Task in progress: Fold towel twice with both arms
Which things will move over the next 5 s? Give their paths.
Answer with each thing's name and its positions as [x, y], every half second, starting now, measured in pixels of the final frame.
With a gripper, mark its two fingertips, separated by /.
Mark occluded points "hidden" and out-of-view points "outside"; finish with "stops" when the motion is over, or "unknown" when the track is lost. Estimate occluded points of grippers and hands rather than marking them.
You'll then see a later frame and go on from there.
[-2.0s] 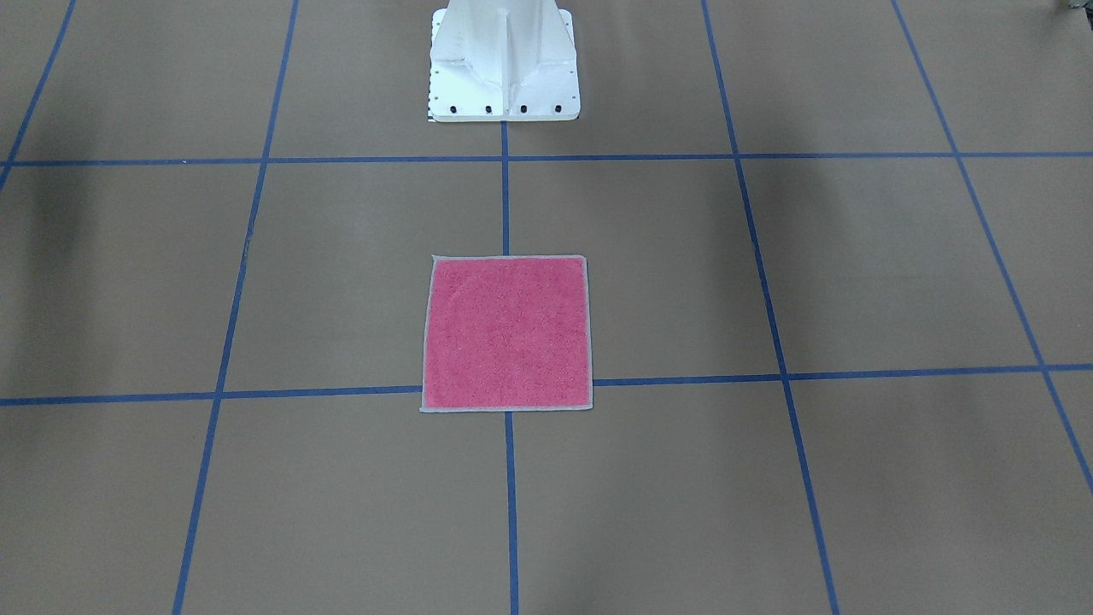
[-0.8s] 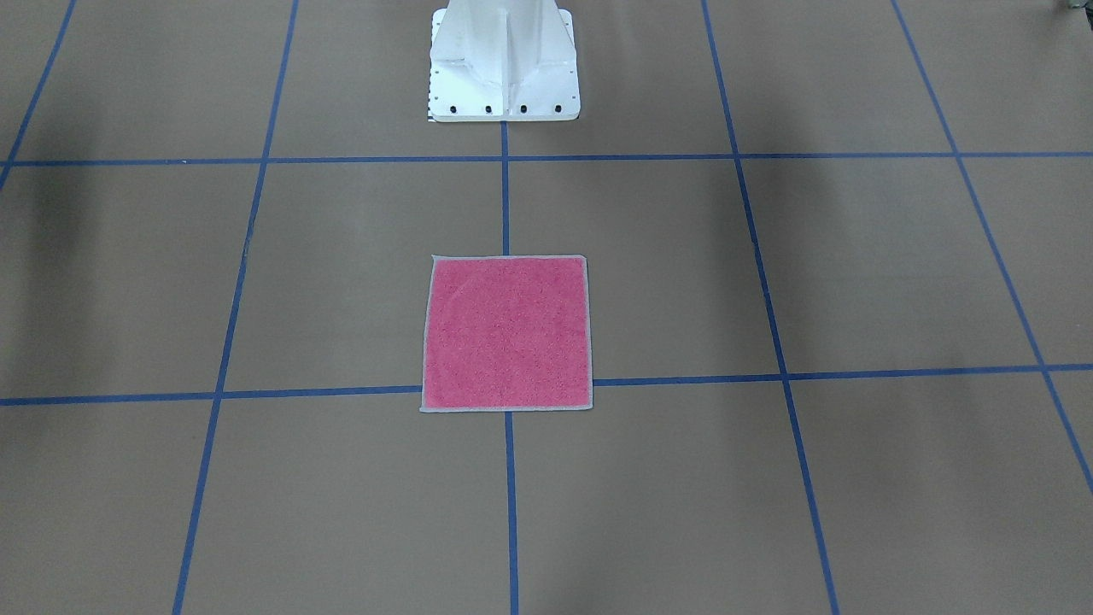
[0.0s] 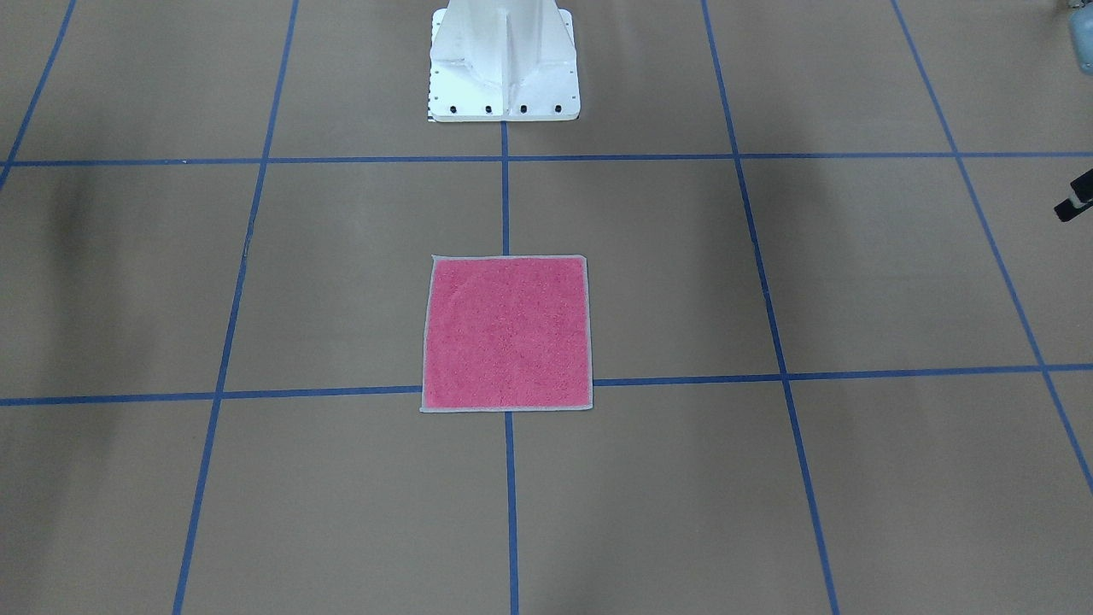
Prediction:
robot's left gripper: [1075, 220]/[1021, 224] [967, 237]/[916, 245] [838, 239]/[788, 253] [748, 239]/[696, 255] [725, 240]/[673, 257] stops
robot's right gripper: [25, 255]/outside [213, 253]/[168, 245] [357, 241]/[317, 226] [441, 242]/[407, 223] [460, 261]/[432, 241] [456, 266]/[431, 247] [451, 267]/[429, 250] [450, 268]/[428, 250] [449, 267]/[433, 254] [441, 261]/[441, 261] [438, 257]/[438, 257]

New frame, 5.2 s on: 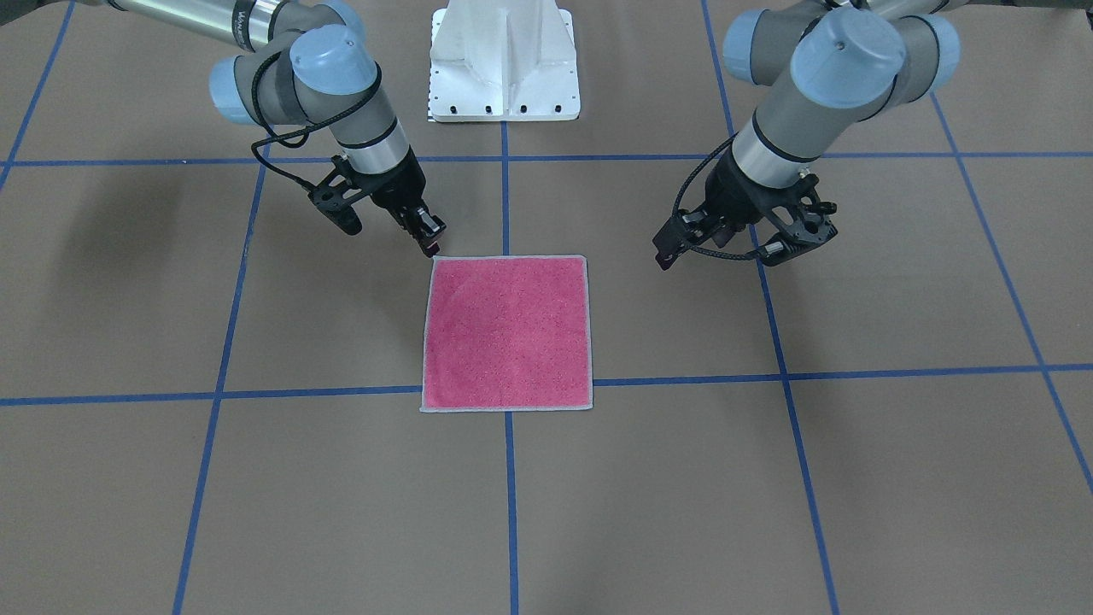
robot's left gripper: [714, 243]/[663, 262] [684, 245]/[634, 265] [683, 245]/[633, 265] [683, 244]/[633, 265] [682, 243]/[633, 264] [681, 242]/[632, 263] [680, 241]/[631, 262] [680, 241]/[631, 262] [679, 240]/[630, 262] [679, 240]/[630, 262] [660, 239]/[612, 262]

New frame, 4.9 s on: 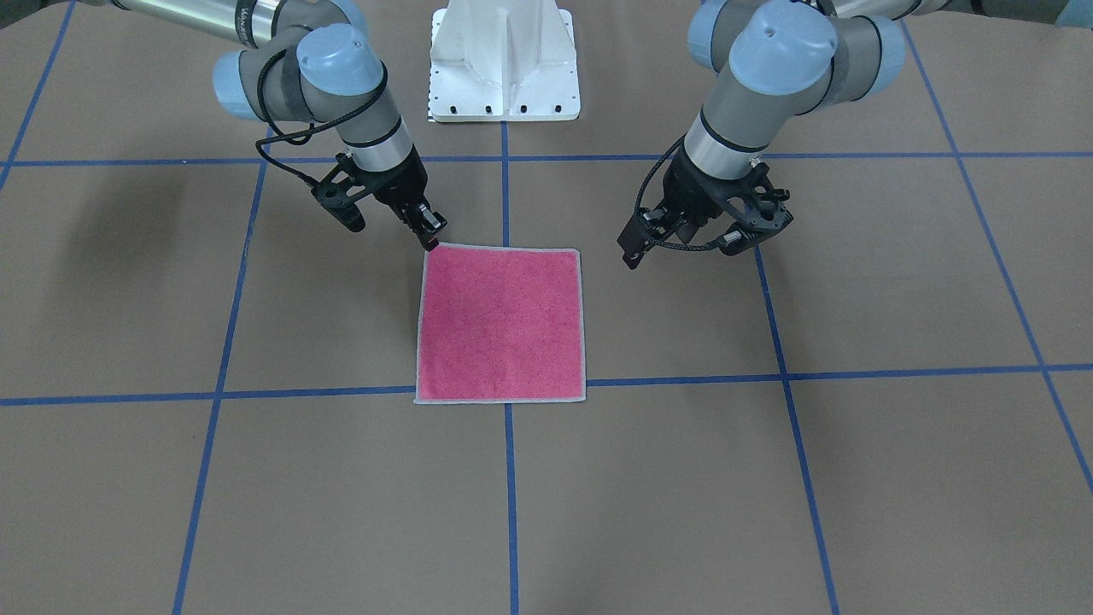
robot's left gripper: [670, 242]/[623, 264] [624, 227]/[578, 248] [585, 231]/[547, 249] [576, 237]/[549, 251] stops

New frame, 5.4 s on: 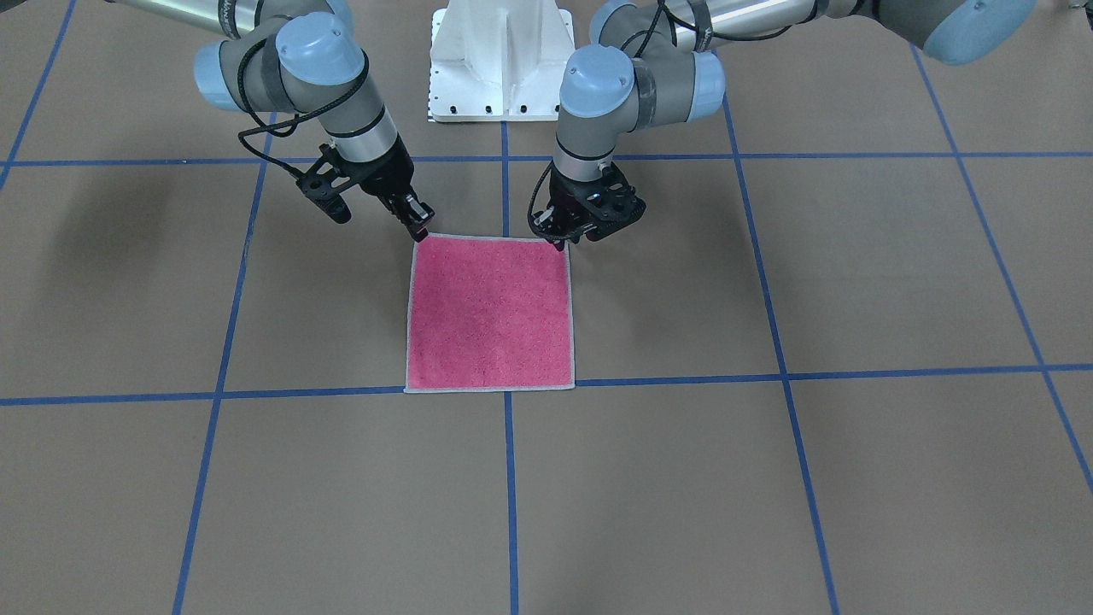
pink and grey towel: [490, 313] [490, 313] [490, 313] [490, 313] [488, 312] [486, 301] [484, 290] [484, 301] [485, 318] stops
robot's left gripper: [570, 239]/[556, 246] [570, 239]/[557, 246] [569, 241]/[558, 246] [562, 242]/[562, 243] [556, 237]/[555, 237] [550, 227]/[550, 227] [546, 206]/[545, 207] [560, 247]/[559, 247] [565, 295]/[565, 295] [570, 317]/[569, 317] [563, 332]/[563, 333]
robot's right gripper: [422, 237]/[422, 237] [422, 237]/[421, 237] [422, 237]/[421, 237] [421, 238]/[421, 238] [419, 239]/[419, 238] [414, 230]/[414, 230] [412, 215]/[412, 215] [408, 259]/[407, 258] [411, 301]/[411, 301] [412, 320]/[411, 320] [408, 324]/[407, 324]

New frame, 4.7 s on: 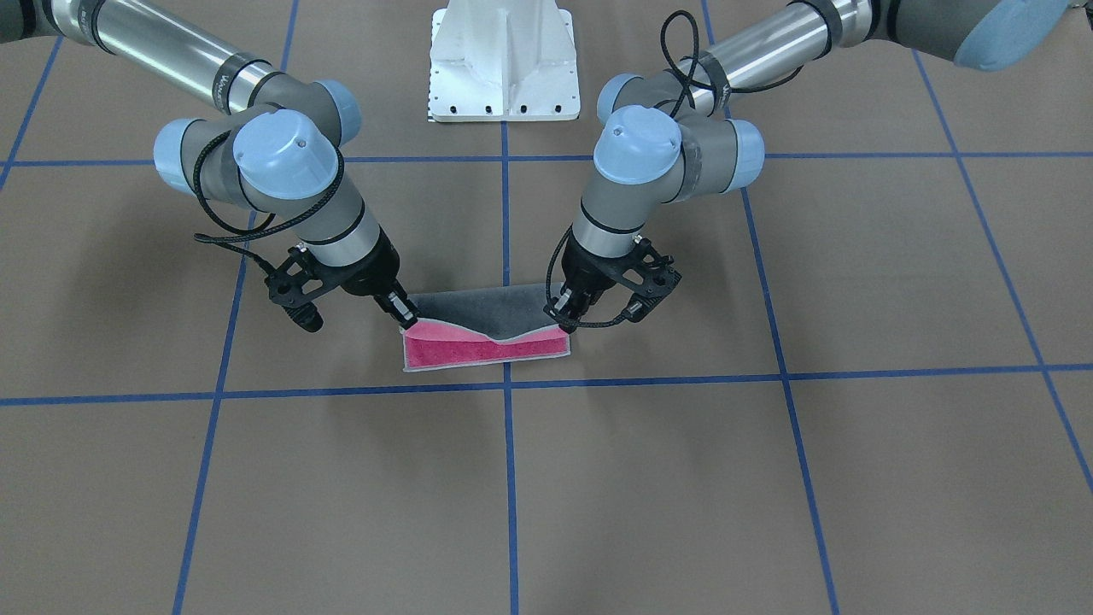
robot's left gripper: [566, 327]/[566, 327] [563, 334]/[563, 334] [564, 333]/[563, 334] [579, 317]/[548, 343] [582, 310]/[543, 343] [582, 310]/[544, 343] [581, 309]/[542, 342] [581, 309]/[543, 342] [581, 309]/[543, 342] [580, 308]/[541, 341] [574, 301]/[535, 333]
robot's right gripper: [410, 323]/[409, 322] [407, 326]/[407, 326] [411, 333]/[410, 331] [419, 353]/[402, 333] [406, 333]/[373, 295] [399, 305]/[379, 273] [399, 316]/[388, 288] [406, 319]/[396, 293] [414, 311]/[406, 294] [418, 296]/[418, 296] [431, 276]/[431, 276]

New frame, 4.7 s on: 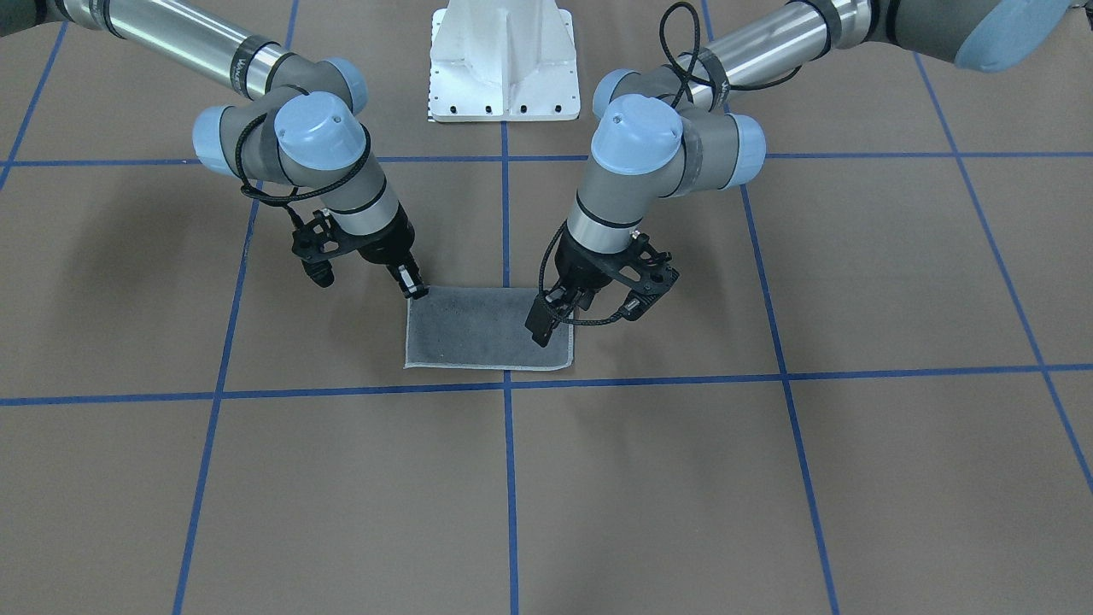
pink and grey towel: [488, 326] [497, 299] [506, 272] [517, 250] [524, 241] stops
robot's left gripper: [578, 307]/[540, 340] [571, 293]/[530, 324] [569, 288]/[529, 320] [569, 288]/[529, 319] [577, 279]/[537, 310] [590, 243]/[552, 271] [587, 194]/[551, 211] [572, 175]/[541, 184] [557, 171]/[535, 176] [544, 169]/[524, 174] [537, 170]/[519, 174]
robot's right gripper: [422, 292]/[422, 291] [444, 249]/[444, 249] [482, 203]/[482, 202] [506, 180]/[505, 179] [524, 173]/[520, 167] [505, 198]/[484, 156] [431, 270]/[403, 228] [400, 305]/[368, 267] stops

